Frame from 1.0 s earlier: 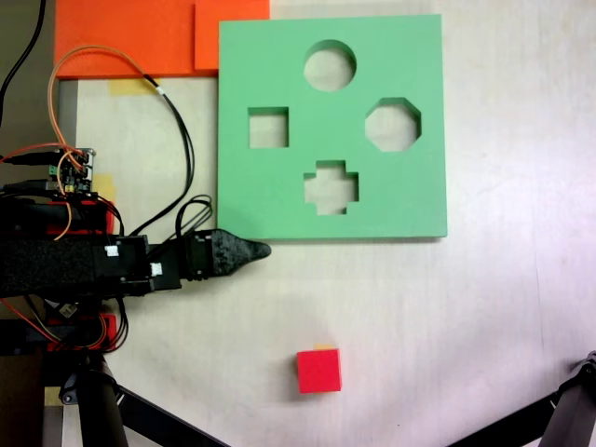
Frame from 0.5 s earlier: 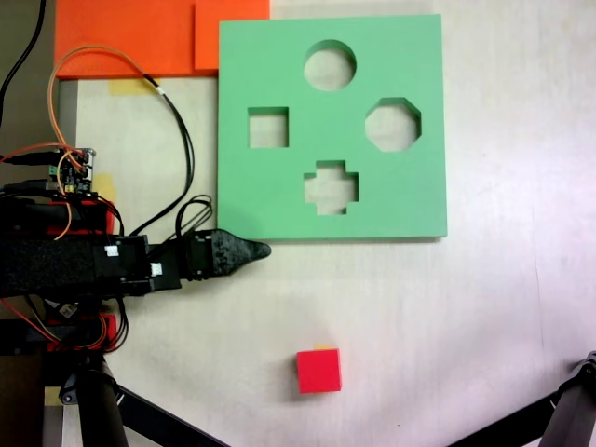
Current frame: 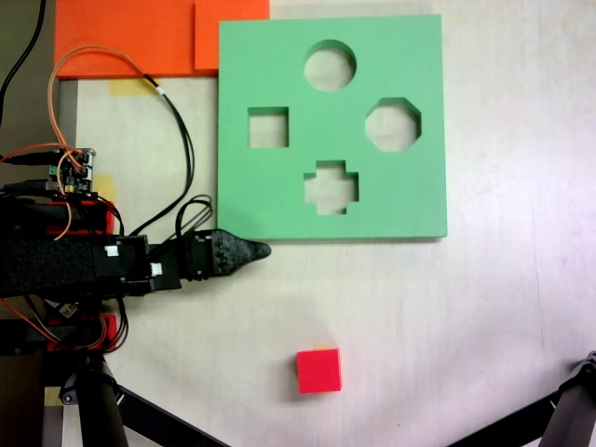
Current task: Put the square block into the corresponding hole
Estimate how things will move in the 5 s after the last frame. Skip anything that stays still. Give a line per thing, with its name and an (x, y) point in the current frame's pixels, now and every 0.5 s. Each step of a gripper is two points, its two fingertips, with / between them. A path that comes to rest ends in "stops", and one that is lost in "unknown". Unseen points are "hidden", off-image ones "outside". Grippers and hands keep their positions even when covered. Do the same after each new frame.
red square block: (319, 371) (319, 371) (319, 371) (319, 371) (319, 371) hidden hidden (293, 294) (271, 183) (260, 129) (263, 126)
black robot gripper: (270, 250)/(268, 252) (256, 334)/(250, 290) (271, 365)/(270, 309) (308, 406)/(313, 340) (320, 410)/(326, 350) (318, 391)/(322, 348) (300, 369)/(304, 326) (289, 316)/(291, 271) (267, 202)/(268, 157) (256, 148)/(258, 104) (258, 144)/(260, 102)

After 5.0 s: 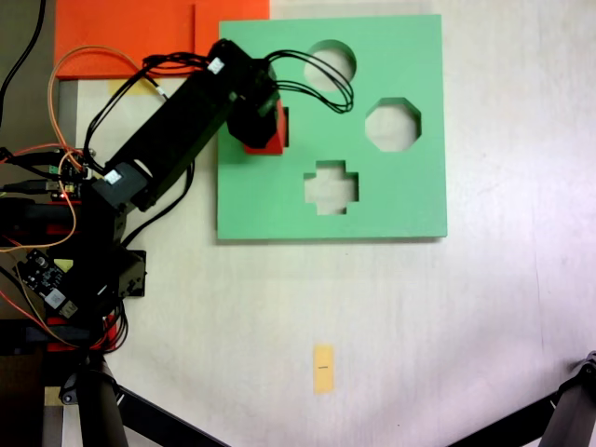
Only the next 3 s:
black robot gripper: (258, 144)/(260, 102) (261, 141)/(262, 100) (261, 150)/(263, 97) (266, 166)/(253, 111) (277, 192)/(247, 151) (291, 255)/(278, 242) (281, 269)/(278, 268)

